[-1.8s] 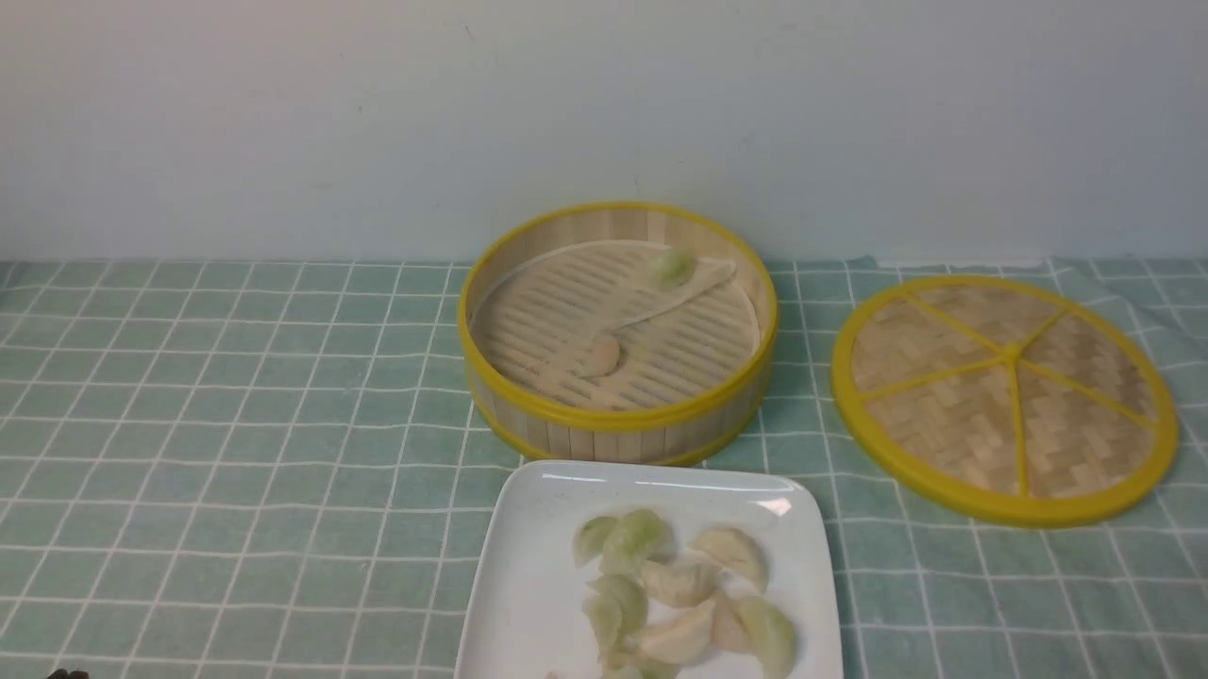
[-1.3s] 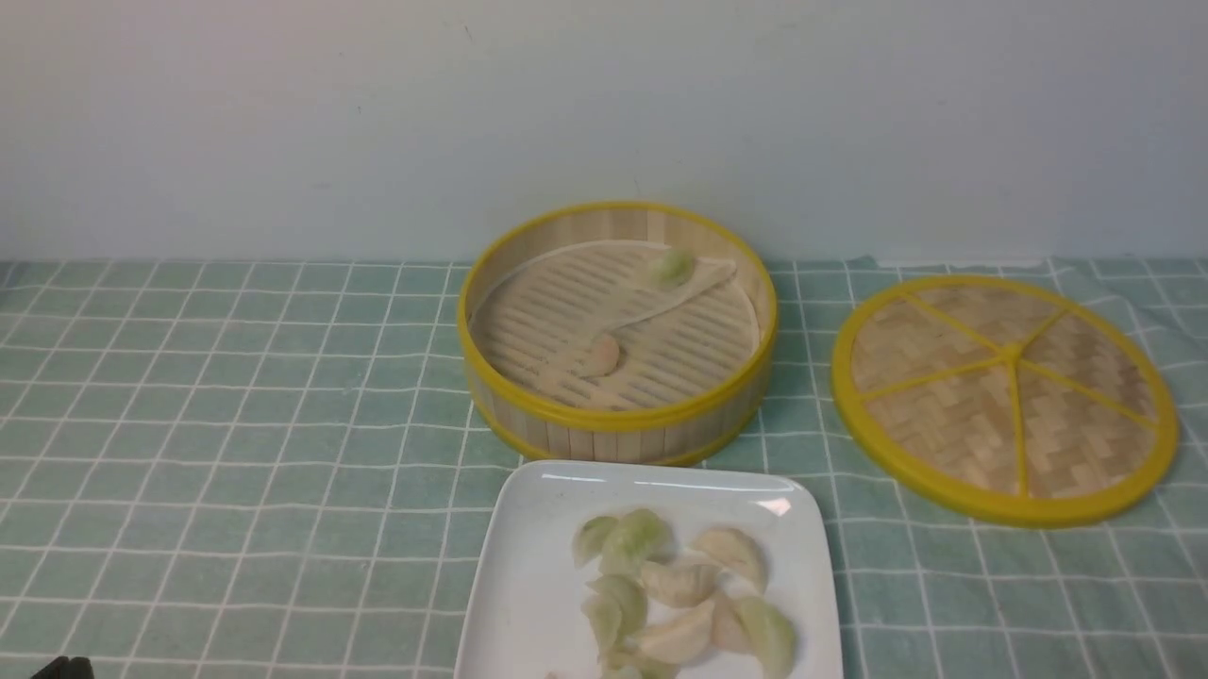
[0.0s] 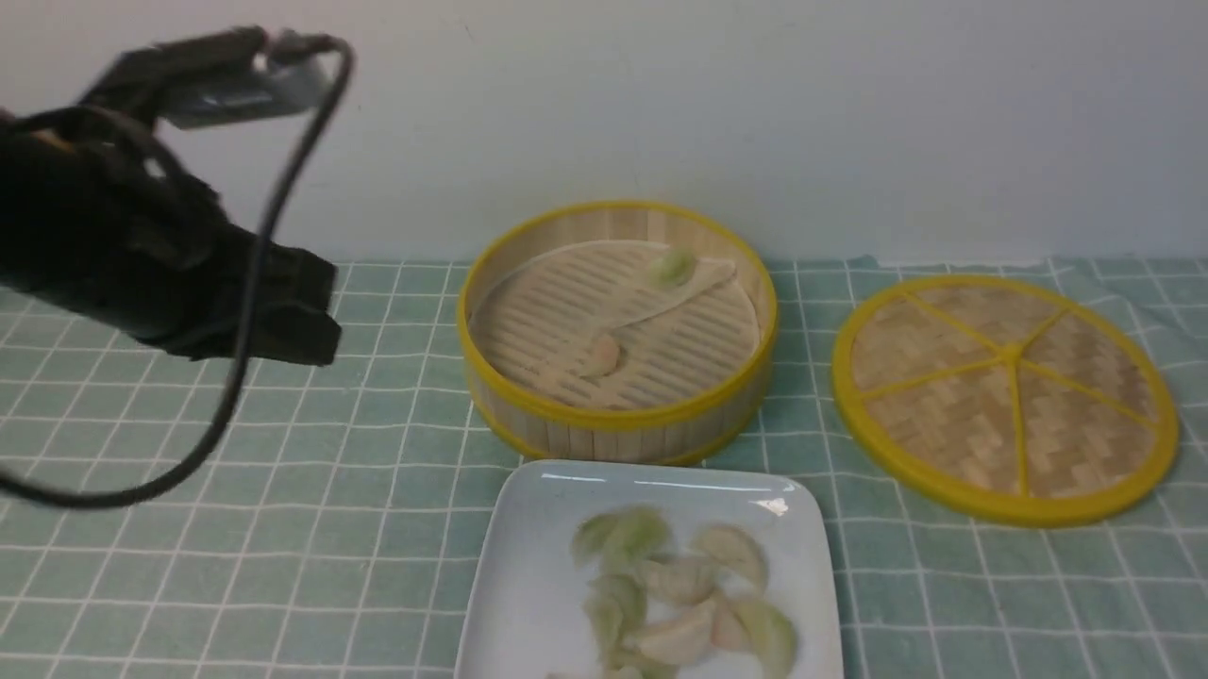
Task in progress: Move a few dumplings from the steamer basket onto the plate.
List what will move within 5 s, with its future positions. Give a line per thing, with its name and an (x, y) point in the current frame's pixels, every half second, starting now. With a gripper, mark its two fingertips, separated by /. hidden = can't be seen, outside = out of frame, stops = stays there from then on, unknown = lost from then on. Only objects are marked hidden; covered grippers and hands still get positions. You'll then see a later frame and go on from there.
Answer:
pink dumpling: (600, 355) hidden hidden hidden hidden hidden (546, 645) stops
robot's left gripper: (326, 343)/(326, 343) (555, 323)/(555, 323) (579, 327)/(615, 346) (583, 347)/(597, 355) (573, 385)/(591, 396) (531, 595)/(564, 622) (472, 463)/(475, 465) (214, 508)/(214, 508) outside outside outside
robot's right gripper: outside outside outside outside outside outside (1072, 328)/(1073, 328) (742, 199)/(769, 188) (650, 263)/(692, 222) (649, 291)/(684, 246) (660, 287)/(681, 256)

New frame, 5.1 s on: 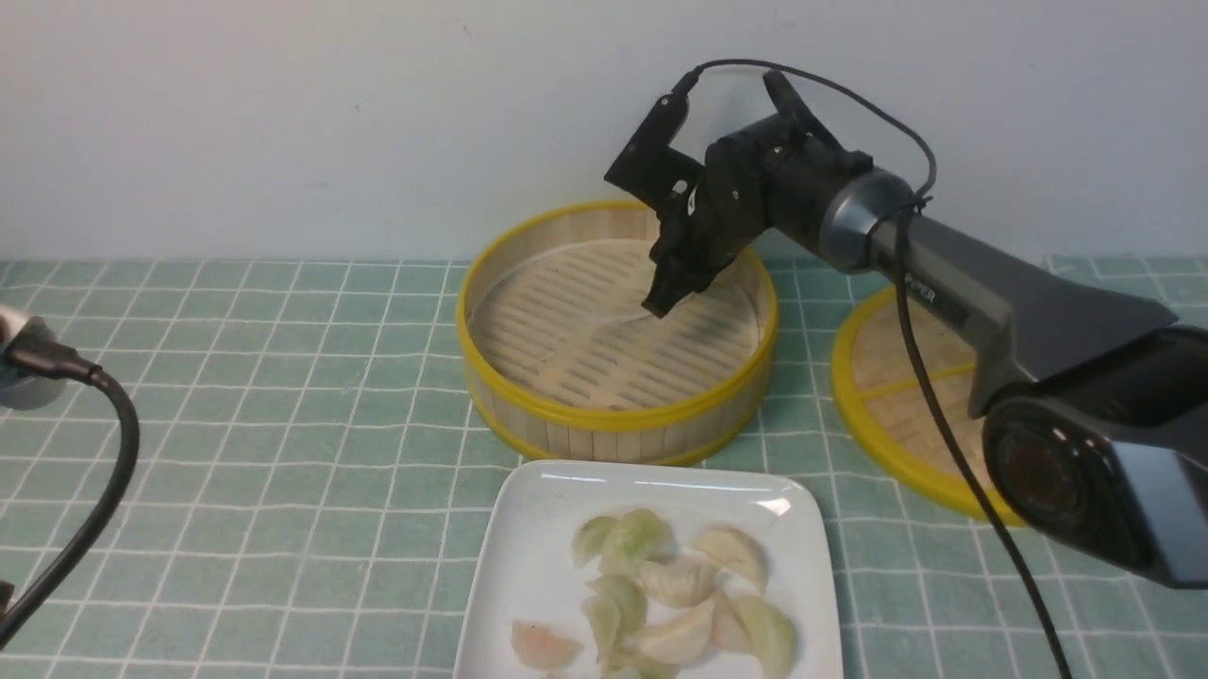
robot's right gripper: (671, 276)/(681, 262) (662, 234)/(662, 234) (640, 273)/(671, 227) (638, 302)/(674, 240) (645, 291)/(669, 262) (656, 282)/(681, 254) (654, 217)/(672, 199) (685, 169)/(685, 169) (703, 270)/(741, 261) (687, 261)/(733, 259) (678, 272)/(723, 271)

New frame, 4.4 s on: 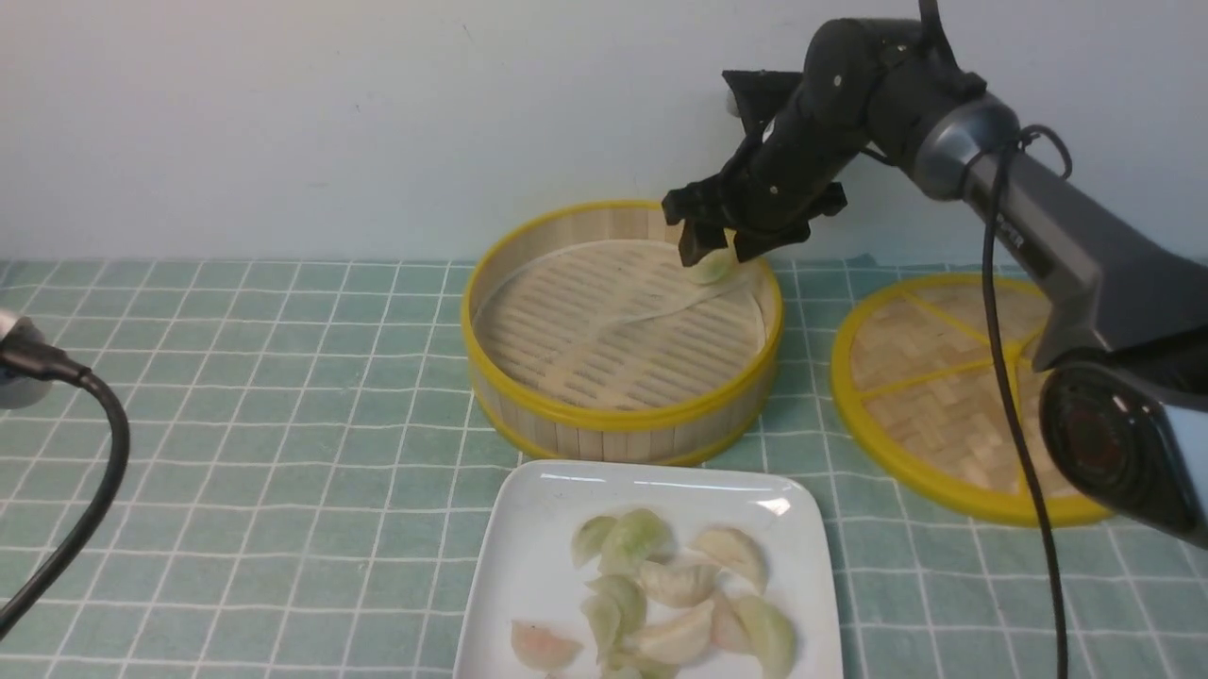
yellow-rimmed bamboo steamer basket: (623, 334) (623, 334) (629, 334) (642, 334) (653, 334) stops
robot's left gripper: outside outside outside outside outside outside outside outside outside outside (79, 489)/(79, 489)
robot's right gripper: (688, 256)/(735, 253) (677, 267)/(722, 265) (684, 269)/(730, 268) (685, 252)/(731, 249) (694, 279)/(737, 275) (712, 244)/(737, 240) (683, 242)/(712, 232) (784, 568)/(815, 550) outside/(758, 658) (813, 542)/(838, 520) outside

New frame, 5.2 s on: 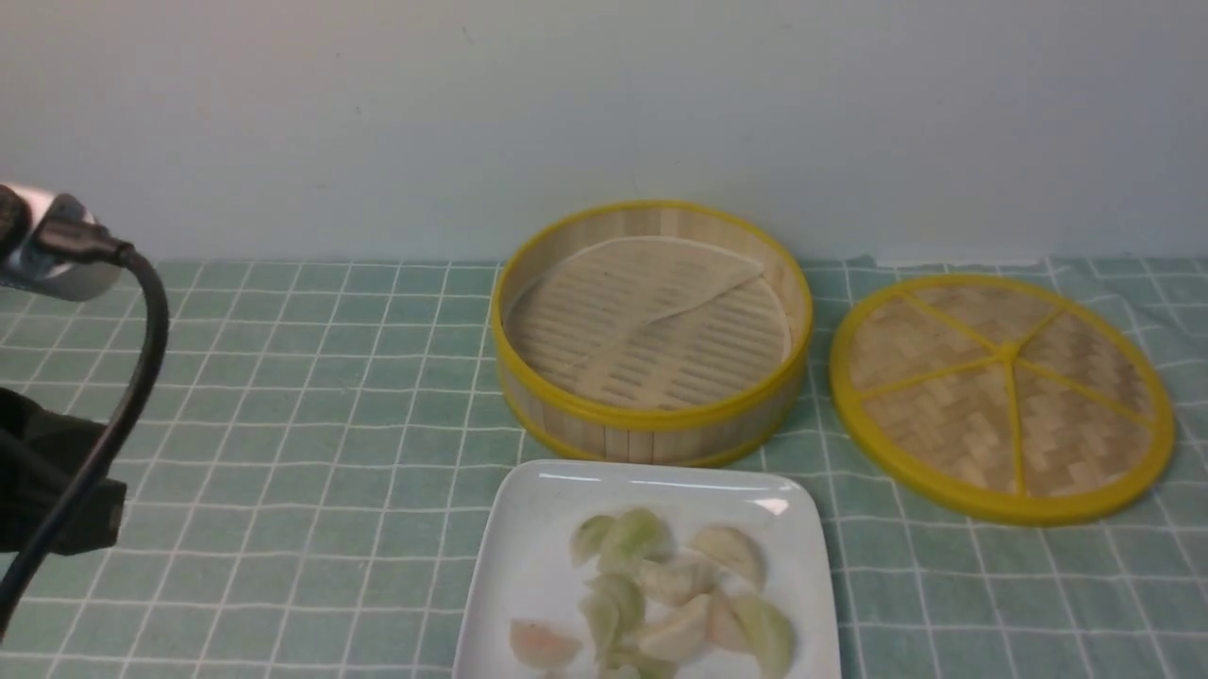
robot's left gripper: (101, 453)/(101, 453) (8, 475)/(8, 475) outside (6, 582)/(6, 582) outside stops

